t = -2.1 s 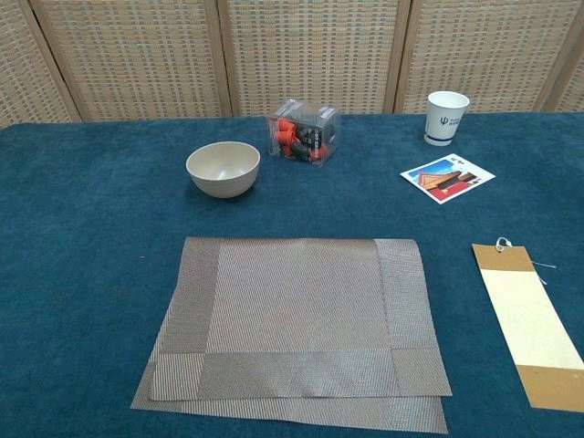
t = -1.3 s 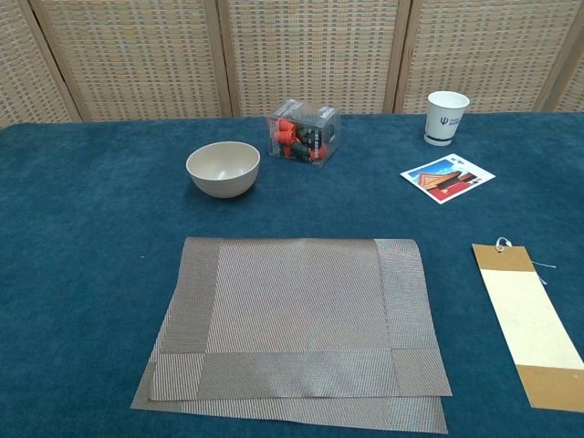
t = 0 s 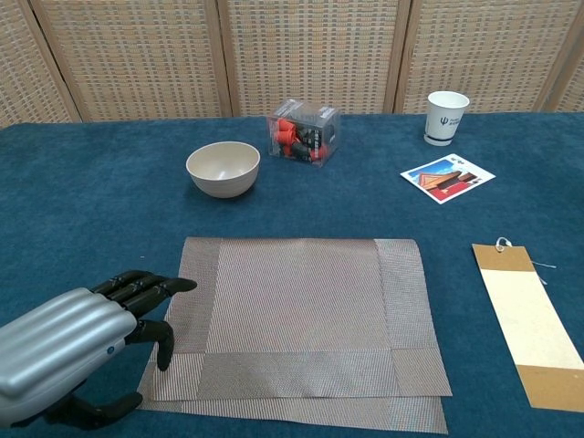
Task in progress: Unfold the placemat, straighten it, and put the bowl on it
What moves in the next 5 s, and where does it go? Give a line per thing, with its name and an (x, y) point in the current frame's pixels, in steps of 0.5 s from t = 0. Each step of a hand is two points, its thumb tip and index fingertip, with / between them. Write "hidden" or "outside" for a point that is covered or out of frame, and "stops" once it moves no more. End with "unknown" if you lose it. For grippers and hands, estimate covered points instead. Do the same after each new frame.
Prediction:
gray woven placemat: (297, 328) (297, 328) (297, 328) (295, 328) (292, 327) (291, 311) (297, 272) (299, 262) (299, 263) (296, 278) (296, 278)
left robot hand: (139, 398)/(162, 367) (150, 400)/(168, 376) (156, 388)/(163, 380) (152, 362)/(157, 356) (164, 275)/(167, 268) (201, 168)/(204, 161) (230, 107)/(233, 99) (221, 106)/(232, 84) (212, 104)/(226, 75) (191, 100)/(208, 67) (102, 119)/(126, 48)

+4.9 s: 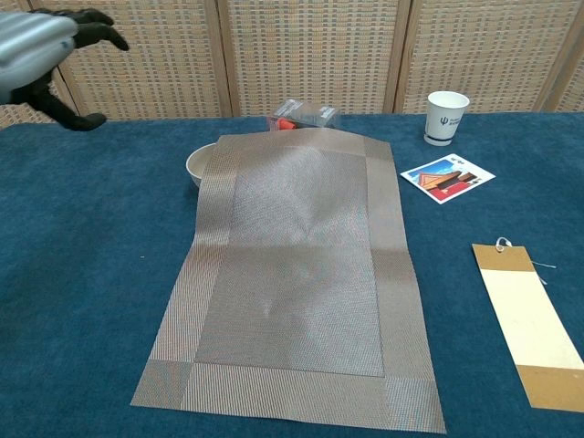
right robot hand: outside outside outside (534, 395)/(446, 253) (485, 412)/(403, 270) (474, 433)/(392, 295) (466, 436)/(386, 305) (450, 436)/(374, 309) (435, 435)/(368, 305) (415, 422)/(358, 307) (385, 388)/(345, 310)

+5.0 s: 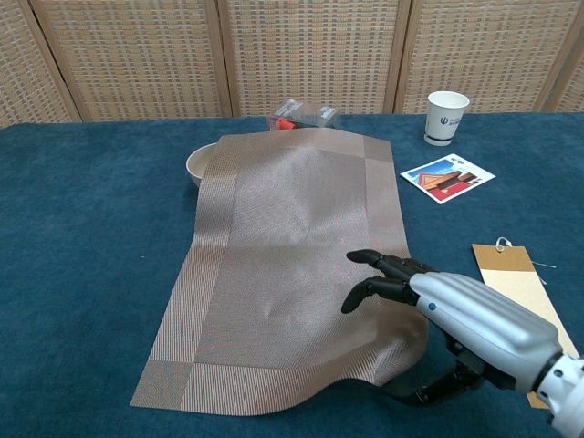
gray woven placemat: (291, 273) (290, 271) (291, 269) (311, 271) (360, 279) (436, 275) (437, 269) (435, 278) stops
left robot hand: outside outside outside outside outside outside outside outside outside (31, 229)/(57, 137) (168, 255)/(223, 176)
right robot hand: (385, 388)/(345, 310) (372, 381)/(365, 338) (380, 361)/(376, 338) (428, 333)/(422, 316) (529, 286)/(517, 267) outside outside outside outside outside outside

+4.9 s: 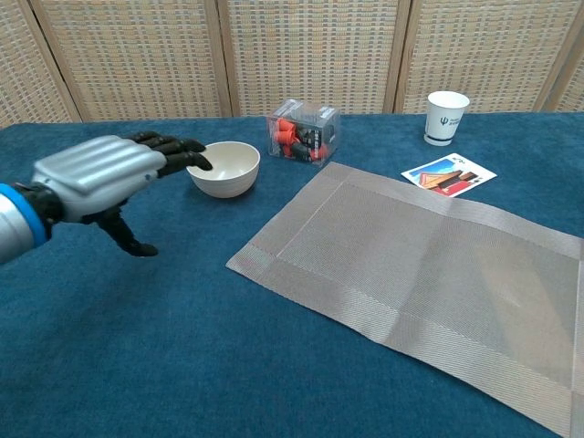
gray woven placemat: (434, 281) (435, 281) (435, 281) (432, 283) (410, 287) (351, 299) (327, 314) (334, 325) (334, 329) (328, 332) (328, 332)
beige bowl: (223, 169) (223, 169) (223, 169) (223, 169) (223, 169) (210, 170) (189, 173) stops
left robot hand: (154, 251)/(210, 168) (213, 267)/(264, 204) (235, 259)/(276, 214) (248, 254)/(267, 235) (229, 251)/(244, 236) (155, 276)/(174, 258) (122, 318)/(143, 301) (127, 351)/(139, 342) (122, 366)/(148, 338) (91, 349)/(178, 230) (109, 235)/(161, 142)

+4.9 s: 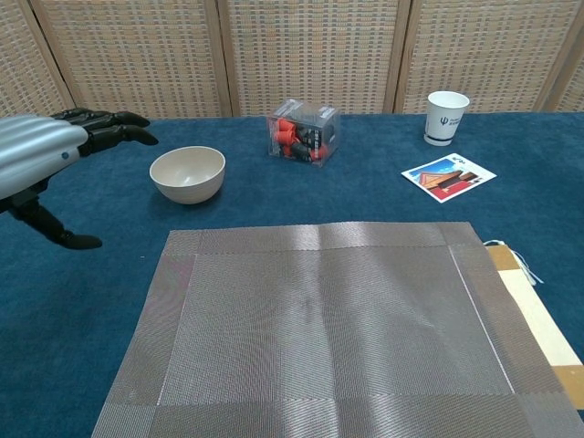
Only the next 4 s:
beige bowl: (188, 174) (188, 174) (188, 174) (188, 174) (182, 174) (196, 166) (245, 220) (286, 265) (291, 272)
left robot hand: (99, 243)/(155, 142) (151, 203)/(183, 139) (163, 209)/(184, 163) (176, 212)/(184, 183) (173, 209)/(172, 193) (185, 204)/(182, 189) (225, 261)/(222, 248) (256, 307)/(264, 283) (255, 308)/(309, 238)

